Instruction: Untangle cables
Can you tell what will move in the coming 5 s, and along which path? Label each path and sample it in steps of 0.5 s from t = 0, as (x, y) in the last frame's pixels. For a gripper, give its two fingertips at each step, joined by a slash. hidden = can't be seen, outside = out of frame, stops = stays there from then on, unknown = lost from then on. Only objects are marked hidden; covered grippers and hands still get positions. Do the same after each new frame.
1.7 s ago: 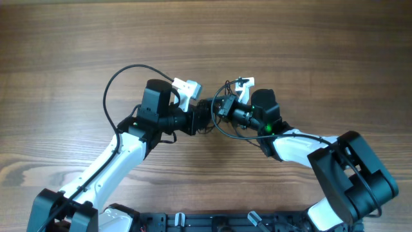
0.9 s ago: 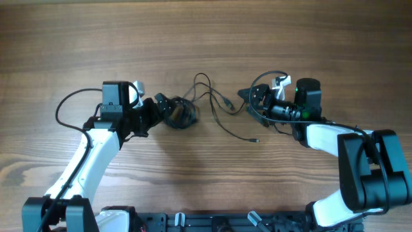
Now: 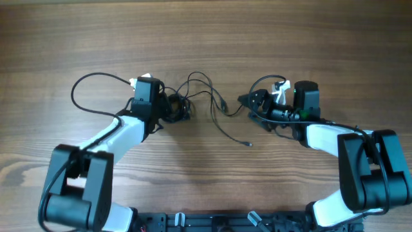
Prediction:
long thin black cable: (200, 107) (192, 108) (188, 107) (187, 107) (185, 111) (188, 108) (191, 111) (192, 115) (193, 116) (192, 118) (197, 118)
thick black cable: (182, 106) (175, 110) (172, 109) (170, 109) (169, 115) (174, 110) (180, 111) (184, 116) (185, 117) (185, 119) (190, 118)
short thin black cable: (178, 108) (171, 112) (168, 112) (166, 111) (165, 118) (171, 112) (179, 112) (182, 117) (184, 118) (183, 121) (188, 119)
robot's left gripper: (161, 102)/(161, 102) (165, 87)/(170, 85) (143, 109)/(165, 100) (133, 114)/(146, 105) (141, 120)/(141, 120) (152, 93)/(152, 93) (170, 86)/(170, 86) (170, 84)/(170, 84) (170, 82)/(170, 82) (170, 82)/(170, 82) (151, 95)/(176, 90)
robot's right gripper: (239, 99)/(249, 114) (199, 110)/(212, 118) (206, 113)/(222, 125) (207, 111)/(224, 124) (206, 112)/(222, 124) (198, 118)/(215, 121) (191, 116)/(204, 117) (178, 118)/(190, 114) (175, 115)/(184, 113) (175, 118)/(179, 118) (187, 112)/(187, 112)

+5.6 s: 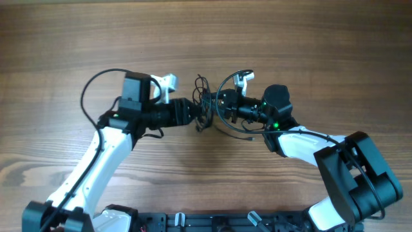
long thin black cable: (211, 111) (194, 107) (162, 106) (160, 110) (162, 108) (170, 108) (183, 111) (195, 106) (205, 103) (233, 100) (229, 91)
thick black cable: (205, 108) (193, 104) (169, 105) (165, 106) (169, 107) (182, 115) (197, 120) (206, 119) (211, 120) (183, 115) (165, 92)
short thin black cable: (204, 108) (188, 103) (159, 104) (156, 108) (157, 111) (165, 119) (179, 124) (190, 122) (196, 122) (172, 119) (159, 101)
robot's left gripper: (188, 112)/(200, 110) (204, 114)/(204, 114) (107, 98)/(107, 98) (139, 98)/(146, 90) (159, 71)/(159, 71) (176, 62)/(176, 62) (184, 67)/(184, 67) (168, 98)/(186, 82) (195, 122)/(205, 121) (168, 124)/(169, 124) (158, 104)/(158, 104)
robot's right gripper: (202, 98)/(202, 98) (210, 88)/(210, 88) (271, 76)/(271, 76) (236, 91)/(247, 102) (193, 114)/(205, 107) (162, 108)/(177, 94) (185, 76)/(213, 68) (212, 66)/(212, 66) (208, 68)/(208, 68) (326, 49)/(326, 49) (286, 83)/(302, 98)

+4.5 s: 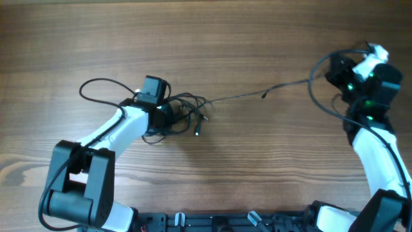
long thin black cable: (235, 100) (229, 90) (248, 97) (251, 103) (216, 110) (218, 108) (230, 108) (232, 105) (232, 101) (238, 100) (277, 93)
thick black cable: (182, 115) (164, 90) (176, 89) (190, 97) (154, 124) (153, 123) (154, 119) (161, 109) (167, 101) (190, 116) (216, 122)
short thin black cable: (171, 119) (158, 100) (169, 100) (182, 106) (144, 132) (143, 127) (146, 122) (152, 111) (158, 103) (171, 106) (203, 116)
robot's left gripper: (166, 123)/(166, 123) (158, 100)/(158, 100) (168, 96)/(168, 96) (180, 100)/(181, 101) (142, 97)/(157, 91) (150, 116)/(158, 106) (160, 103)/(160, 102) (150, 88)/(150, 88) (152, 88)/(152, 88) (128, 83)/(128, 83) (134, 101)/(146, 81)
robot's right gripper: (334, 54)/(334, 55) (278, 85)/(295, 99) (222, 71)/(231, 90) (220, 81)/(220, 81) (226, 93)/(239, 105) (217, 98)/(233, 109) (187, 102)/(204, 114) (178, 106)/(190, 120) (173, 91)/(178, 100) (259, 84)/(259, 84) (290, 62)/(290, 62)

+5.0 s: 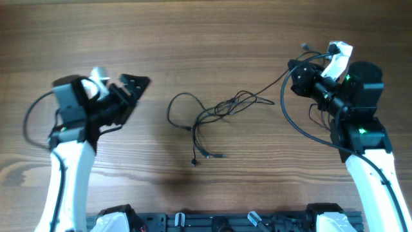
long thin black cable: (277, 93) (267, 100) (283, 68) (372, 122) (402, 113) (402, 115) (402, 117) (386, 115) (381, 115) stops
thick black cable: (216, 122) (209, 128) (207, 126) (201, 108) stops
short thin black cable: (203, 116) (203, 122) (201, 116) (196, 100) stops
robot's left gripper: (134, 101)/(146, 81) (220, 86)/(243, 100) (179, 117)/(197, 121) (137, 115)/(156, 112) (140, 115)/(161, 111) (140, 113)/(161, 108) (139, 111)/(162, 106) (142, 111)/(166, 106) (144, 102)/(168, 87) (133, 131)/(143, 104) (155, 134)/(162, 122)
robot's right gripper: (290, 62)/(290, 62) (258, 72)/(258, 72) (345, 13)/(345, 13) (400, 63)/(400, 63) outside outside outside (377, 77)/(397, 101) (217, 98)/(234, 96) (181, 114)/(184, 113) (183, 111)/(183, 111)

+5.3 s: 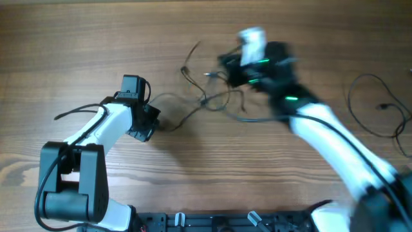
thick black cable: (219, 93) (275, 80) (266, 67) (261, 62) (270, 61) (336, 47) (370, 37) (364, 41) (355, 45) (346, 40) (344, 35)
short thin black cable: (193, 93) (155, 104) (159, 102) (164, 101) (165, 101) (165, 101) (165, 101) (166, 100) (169, 100) stops
robot's left gripper: (155, 127)/(155, 127) (103, 141)/(103, 141) (116, 133)/(116, 133) (125, 129)/(125, 128) (125, 129)/(126, 127) (125, 129)/(125, 128) (126, 129)/(126, 128) (129, 125)/(129, 125) (133, 125)/(133, 125) stops
robot's right gripper: (214, 62)/(214, 62) (335, 71)/(335, 71) (279, 45)/(280, 45) (223, 76)/(233, 72) (233, 79)/(234, 79) outside outside (333, 19)/(352, 39) outside/(350, 28) outside/(336, 26) (339, 31)/(350, 38)

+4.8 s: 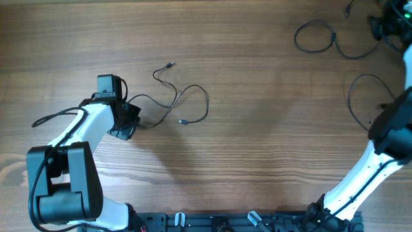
thick black cable: (341, 35) (348, 35) (356, 35) (364, 34) stops
short thin black cable: (170, 101) (170, 101) (176, 99) (188, 96) (197, 93) (193, 93) (192, 91) (206, 88) (240, 79) (272, 69) (305, 58)
robot's left gripper: (135, 126)/(136, 125) (135, 125)/(136, 123) (135, 125)/(136, 123) (186, 100)/(188, 98) (134, 117)/(154, 98) (114, 123)/(133, 99) (114, 127)/(133, 103) stops
robot's right gripper: outside/(371, 14) (282, 34)/(283, 34) (326, 36)/(327, 36) (324, 16)/(349, 22) (214, 81)/(240, 84) (192, 87)/(214, 106) (200, 91)/(210, 95) (206, 89)/(207, 89) (294, 52)/(294, 52) (314, 32)/(319, 30) (326, 27)/(368, 19)

